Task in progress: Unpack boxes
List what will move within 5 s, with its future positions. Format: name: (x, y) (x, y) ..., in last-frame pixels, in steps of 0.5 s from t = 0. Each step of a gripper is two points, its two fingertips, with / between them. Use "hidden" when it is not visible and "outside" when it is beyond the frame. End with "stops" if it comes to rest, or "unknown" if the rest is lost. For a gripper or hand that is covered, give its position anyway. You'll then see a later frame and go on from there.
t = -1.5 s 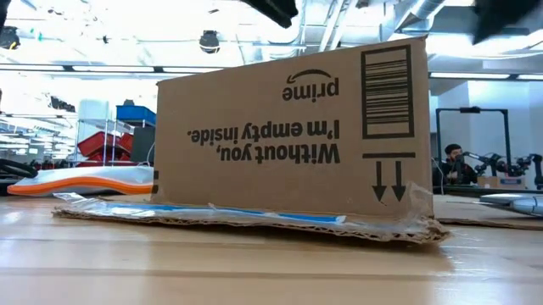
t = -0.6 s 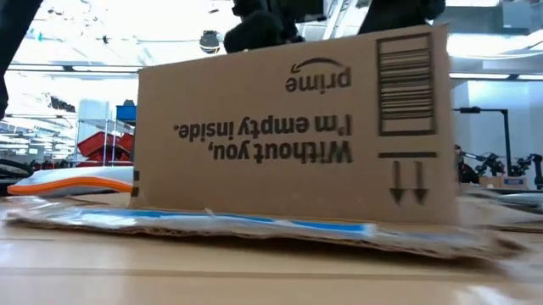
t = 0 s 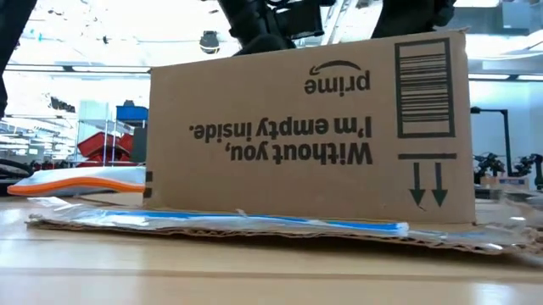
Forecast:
brown cardboard Amazon box: (314, 139) (306, 139) (299, 139) (280, 134) (294, 142) (305, 146) (314, 147) (318, 148) (315, 144) (313, 140) (315, 138)
left gripper: (280, 100)/(290, 97) (279, 87)/(289, 83) (278, 74)/(287, 70) (273, 72)/(283, 69) (268, 86)/(278, 83) (279, 93)/(287, 90) (293, 97)/(300, 95) (293, 105)/(300, 103) (296, 80)/(302, 77) (290, 70)/(298, 68) (278, 86)/(289, 84)
right gripper: (367, 64)/(361, 56) (371, 64)/(366, 56) (375, 64)/(371, 56) (384, 60)/(380, 52) (384, 69)/(380, 62) (384, 73)/(380, 65) (384, 76)/(381, 66) (387, 80)/(384, 71) (365, 84)/(359, 75) (360, 86)/(353, 78) (378, 88)/(370, 84)

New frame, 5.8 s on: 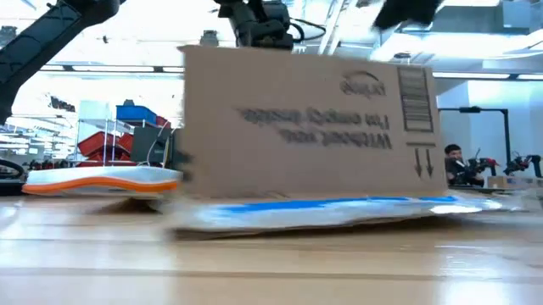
brown cardboard Amazon box: (304, 132) (321, 141) (312, 142) (316, 142) (314, 133) (328, 105) (351, 75) (329, 81) (306, 88) (286, 111) (283, 117)
left gripper: (261, 85)/(273, 85) (270, 91)/(282, 91) (265, 88)/(277, 88) (253, 80)/(265, 80) (244, 77)/(256, 77) (239, 82)/(252, 82) (236, 72)/(248, 72) outside outside outside outside
right gripper: (380, 30)/(373, 25) (394, 81)/(391, 75) (392, 103)/(389, 95) (401, 100)/(398, 93) (425, 99)/(421, 92) (409, 102)/(405, 93) outside outside outside outside (484, 97)/(475, 76)

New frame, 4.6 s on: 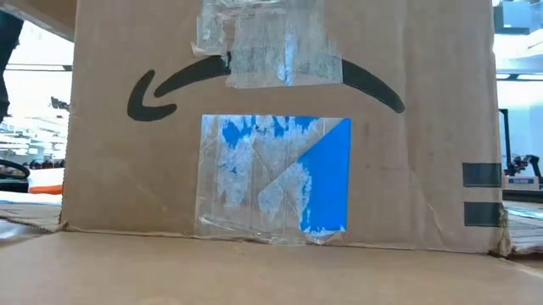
brown cardboard Amazon box: (283, 117) (283, 117) (279, 117) (268, 118) (270, 123) (268, 123) (260, 123) (246, 123) (242, 123) (235, 121) (213, 114)
right gripper: outside (484, 97)/(475, 76) (455, 143)/(446, 118) (432, 134)/(422, 109) (401, 84)/(392, 65) (422, 10)/(424, 2) outside (451, 14)/(456, 3) (454, 36)/(463, 6) (460, 32)/(468, 0) (458, 32)/(467, 0)

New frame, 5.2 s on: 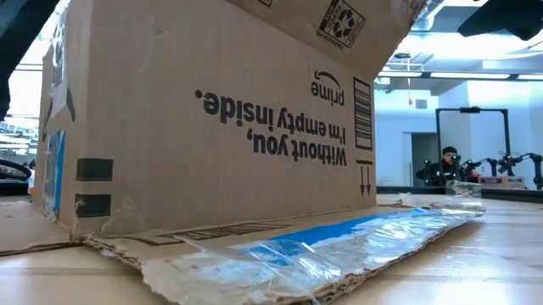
brown cardboard Amazon box: (212, 114) (212, 114) (212, 114) (182, 108) (221, 109) (233, 103) (232, 110) (217, 114) (204, 115) (214, 129) (216, 130)
white and orange pouch: (117, 181) (117, 181) (117, 181) hidden (117, 181) (117, 181) (113, 181) (108, 180) hidden (106, 181) (106, 181)
left gripper: outside outside outside outside outside outside outside outside outside (132, 43)/(143, 30) (143, 68)/(155, 54)
right gripper: (458, 32)/(467, 0) (450, 35)/(457, 2) (454, 55)/(459, 18) (459, 60)/(467, 24) (438, 27)/(443, 8) outside outside (361, 34)/(361, 17) (339, 38)/(339, 25) (305, 64)/(299, 55) (302, 72)/(294, 66)

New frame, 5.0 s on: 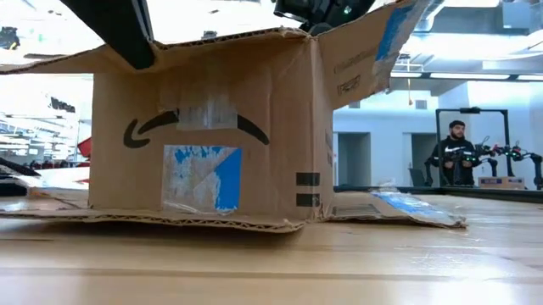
brown cardboard Amazon box: (216, 130) (207, 130) (193, 130) (184, 131) (193, 133) (197, 132) (190, 129) (186, 128) (175, 126) (168, 125) (169, 125)
left gripper: (143, 68)/(155, 54) (148, 70)/(160, 56) (144, 68)/(156, 54) (144, 68)/(156, 53) (159, 71)/(170, 56) (167, 71)/(178, 57) (146, 75)/(158, 59) (122, 44)/(139, 29) outside outside outside
right gripper: (302, 72)/(294, 66) (293, 80)/(284, 75) (274, 78)/(265, 73) (260, 77)/(251, 73) (266, 82)/(258, 77) (263, 88)/(254, 83) (249, 75)/(241, 71) (266, 61)/(258, 56) (276, 53)/(268, 48) (276, 46)/(267, 42) outside

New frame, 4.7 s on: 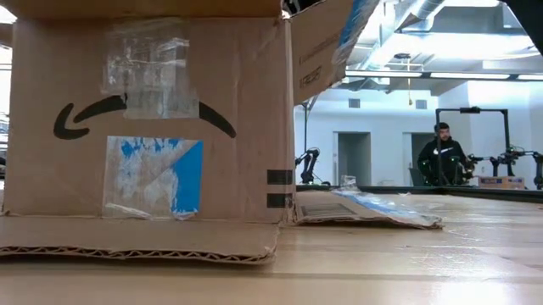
brown cardboard Amazon box: (169, 125) (169, 125) (169, 125) (181, 127) (212, 131) (242, 130) (221, 117) (264, 125) (307, 134) (288, 130) (278, 131)

